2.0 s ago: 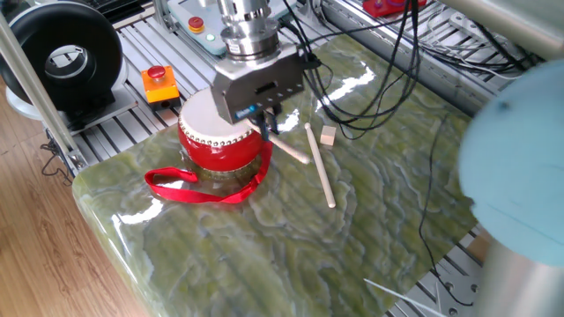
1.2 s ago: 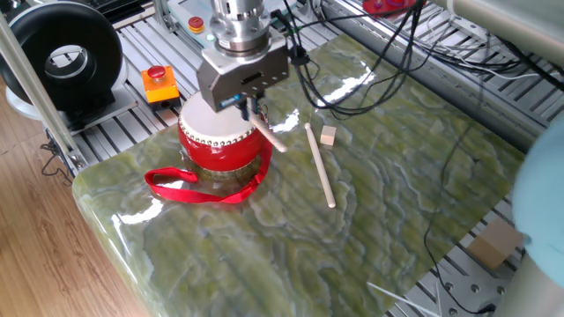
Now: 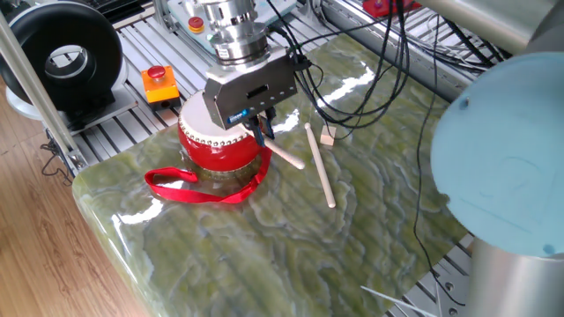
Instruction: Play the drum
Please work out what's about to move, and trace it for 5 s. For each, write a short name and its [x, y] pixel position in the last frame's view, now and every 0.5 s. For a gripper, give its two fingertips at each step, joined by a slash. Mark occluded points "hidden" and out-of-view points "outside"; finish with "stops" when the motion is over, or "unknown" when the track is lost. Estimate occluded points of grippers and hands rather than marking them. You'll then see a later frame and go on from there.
wooden drumstick: [271, 146] [265, 134] [275, 135] [273, 147] [267, 146] [263, 137] [275, 143] [274, 146] [274, 149] [273, 148] [271, 129]
gripper: [266, 140]/[269, 138] [257, 124]/[261, 123] [266, 126]/[270, 125] [267, 144]/[271, 142] [260, 140]/[264, 139] [254, 129]/[257, 127] [270, 137]/[273, 136] [263, 126]/[266, 124] [254, 126]/[257, 125] [267, 146]/[270, 145] [261, 117]/[265, 115]

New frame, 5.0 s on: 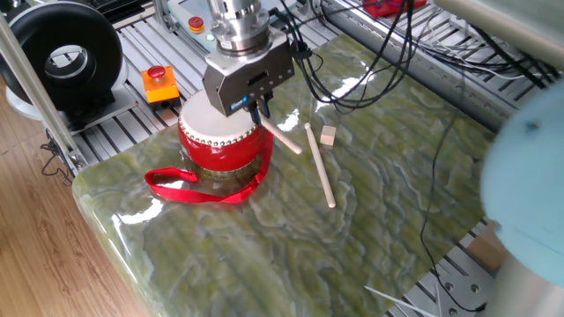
wooden drumstick: [271, 129] [272, 128] [282, 146] [284, 135] [276, 135] [272, 143] [280, 143] [281, 129] [274, 124] stops
gripper: [261, 116]/[264, 114] [263, 117]/[266, 115] [279, 144]/[283, 142] [278, 122]/[281, 120] [267, 124]/[270, 122] [263, 142]/[266, 140] [273, 136]/[276, 134] [271, 117]/[274, 115] [265, 112]/[268, 111] stops

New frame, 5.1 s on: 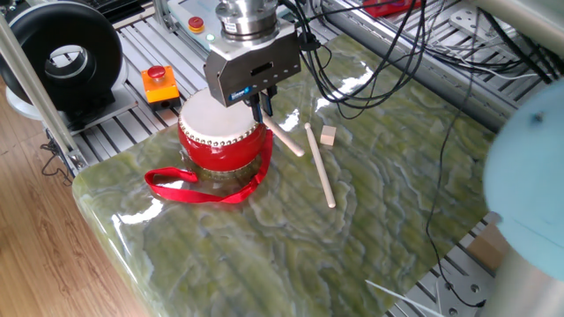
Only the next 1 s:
wooden drumstick: [274, 129] [280, 122] [281, 115]
gripper: [263, 116]/[267, 114] [267, 110]/[271, 109] [268, 102]/[271, 100]

